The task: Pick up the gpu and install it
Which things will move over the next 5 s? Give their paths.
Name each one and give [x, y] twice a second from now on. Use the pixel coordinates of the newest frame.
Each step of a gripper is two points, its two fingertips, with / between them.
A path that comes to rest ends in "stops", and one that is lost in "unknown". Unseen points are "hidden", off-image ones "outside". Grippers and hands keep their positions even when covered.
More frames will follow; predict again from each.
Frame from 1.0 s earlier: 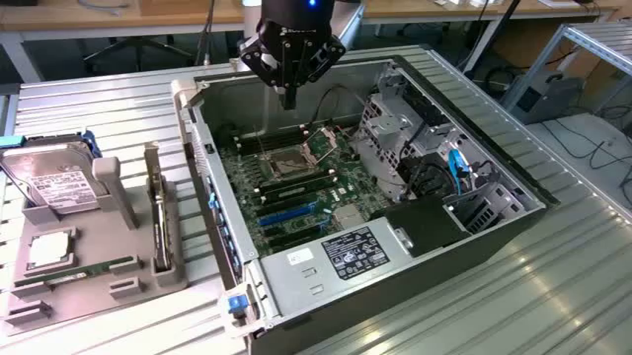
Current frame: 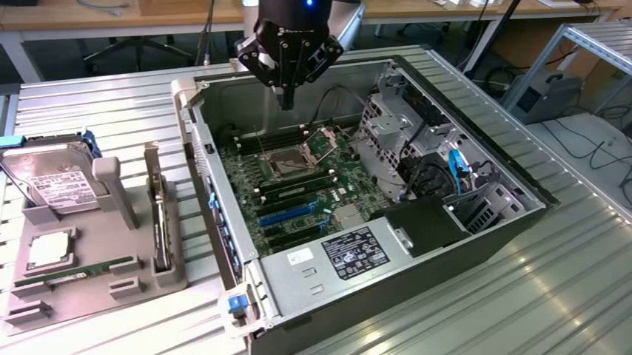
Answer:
gripper: [285, 106]/[285, 107] [283, 107]/[282, 107] [281, 107]/[280, 107] [278, 108]/[278, 108] [276, 108]/[276, 108] [274, 108]/[274, 108] [272, 109]/[272, 109] [270, 109]/[269, 109] [267, 109]/[267, 110] [264, 110]/[264, 110] [262, 110]/[262, 110]

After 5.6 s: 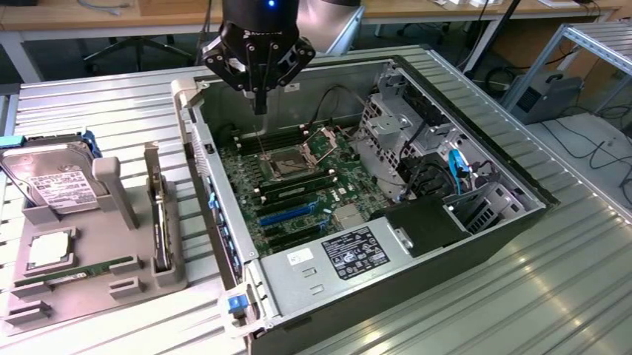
gripper: [259, 111]/[258, 111] [256, 111]/[256, 111] [253, 112]/[252, 112] [250, 112]/[249, 112] [247, 113]/[247, 113] [244, 113]/[244, 113] [242, 114]/[241, 114] [239, 114]/[239, 114] [236, 115]/[235, 115] [233, 115]/[233, 115] [230, 116]/[229, 116]

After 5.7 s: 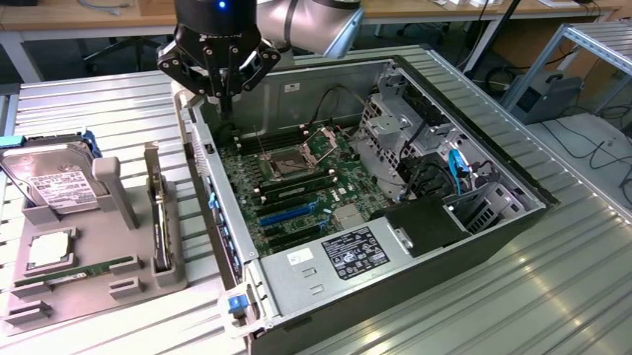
gripper: [226, 117]/[226, 117] [223, 117]/[223, 117] [221, 117]/[221, 118] [219, 118]/[219, 118] [217, 118]/[217, 118] [215, 118]/[215, 118] [214, 119]/[213, 119] [212, 119]/[211, 119] [200, 121]/[199, 121] [197, 122]/[197, 122] [195, 122]/[194, 122]

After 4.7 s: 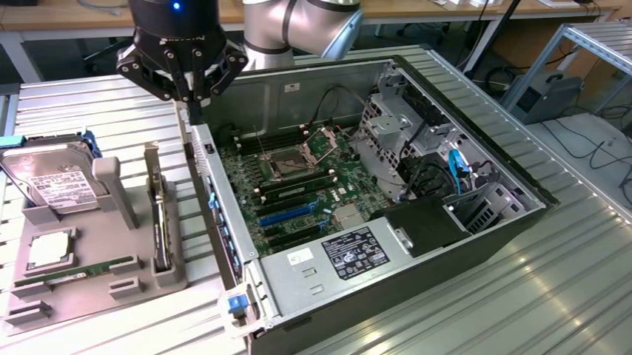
gripper: [196, 122]/[196, 122] [194, 122]/[193, 122] [191, 123]/[190, 123] [188, 123]/[188, 123] [186, 123]/[185, 124] [183, 124]/[183, 124] [181, 124]/[180, 124] [178, 125]/[177, 125] [175, 125]/[174, 125] [172, 126]/[171, 126] [169, 127]/[168, 127]

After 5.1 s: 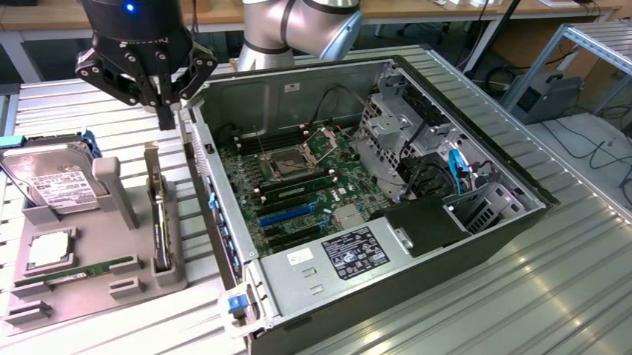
gripper: [168, 127]/[168, 127] [166, 127]/[165, 127] [163, 128]/[162, 128] [160, 128]/[159, 128] [157, 129]/[157, 129] [154, 129]/[154, 129] [151, 130]/[151, 130] [148, 130]/[147, 130] stops

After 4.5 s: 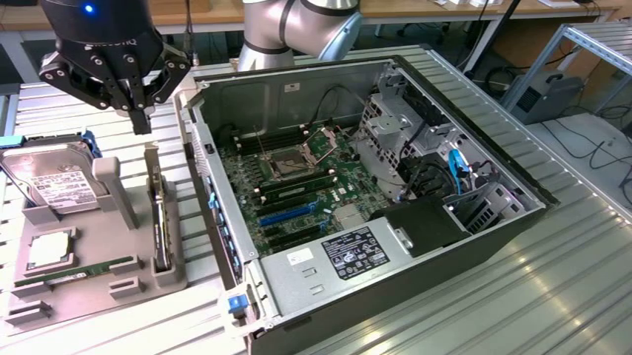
gripper: [145, 131]/[144, 131] [144, 133]/[143, 133] [143, 135]/[142, 135] [141, 137]/[140, 137] [138, 139]/[138, 139] [136, 140]/[136, 140] [134, 141]/[133, 141] [131, 143]/[131, 143] [129, 144]/[128, 144] [126, 146]/[126, 146] [124, 147]/[123, 147]

